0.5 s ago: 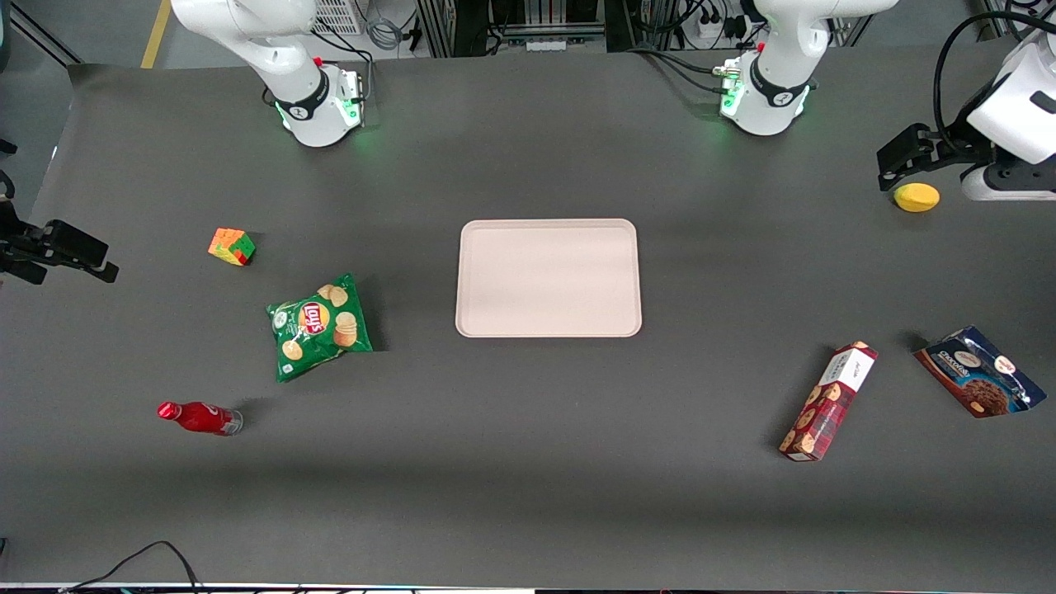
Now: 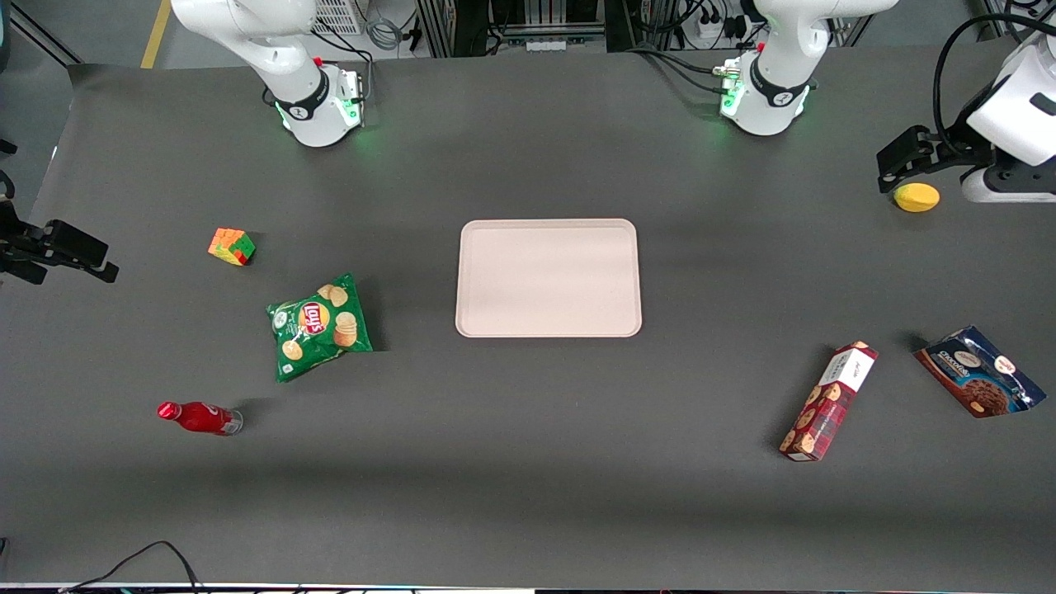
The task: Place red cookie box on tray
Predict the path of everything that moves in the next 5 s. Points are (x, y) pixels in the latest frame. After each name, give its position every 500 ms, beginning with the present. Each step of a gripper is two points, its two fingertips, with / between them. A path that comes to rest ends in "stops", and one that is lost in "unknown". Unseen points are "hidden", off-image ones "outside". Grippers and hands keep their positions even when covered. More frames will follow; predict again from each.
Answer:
red cookie box: (828, 401) (828, 401) (828, 401) (828, 401) (828, 401) (828, 401) (828, 401) (826, 386) (780, 327) (674, 277) (634, 273)
gripper: (882, 188)/(957, 187) (876, 252)/(948, 263) (864, 337)/(926, 361) (828, 372)/(878, 398) (816, 384)/(862, 410) (808, 387)/(851, 412) (820, 399)/(836, 408) (823, 392)/(836, 398) (788, 331)/(804, 334) (656, 271)/(671, 271) (617, 268)/(630, 267)

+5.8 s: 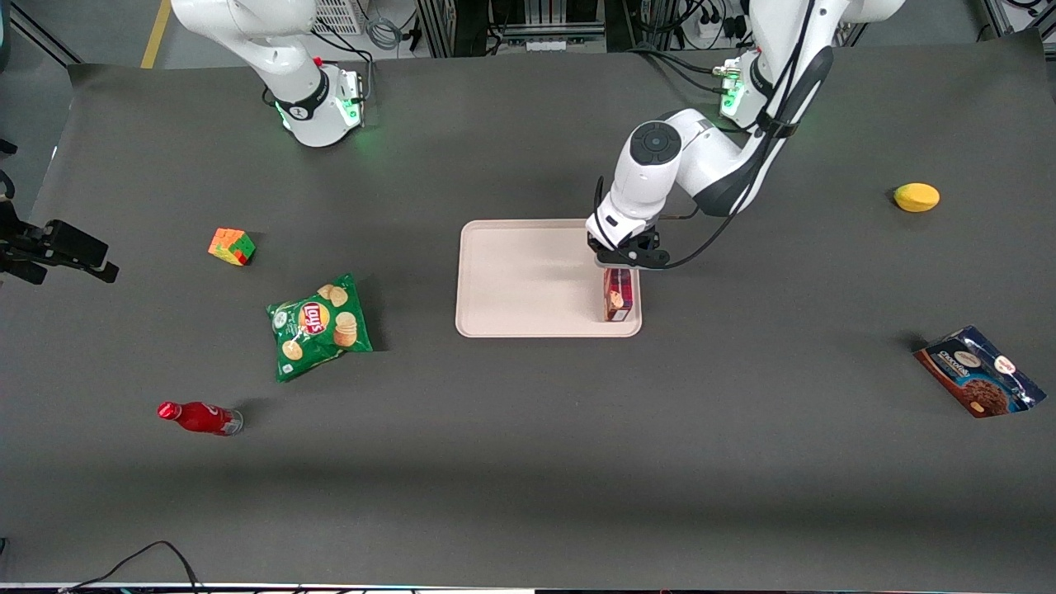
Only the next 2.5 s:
gripper: (610, 260)/(622, 260) (615, 269)/(627, 269) (609, 271)/(635, 271) (607, 280)/(652, 277) (696, 294)/(754, 292) (854, 240)/(925, 234)

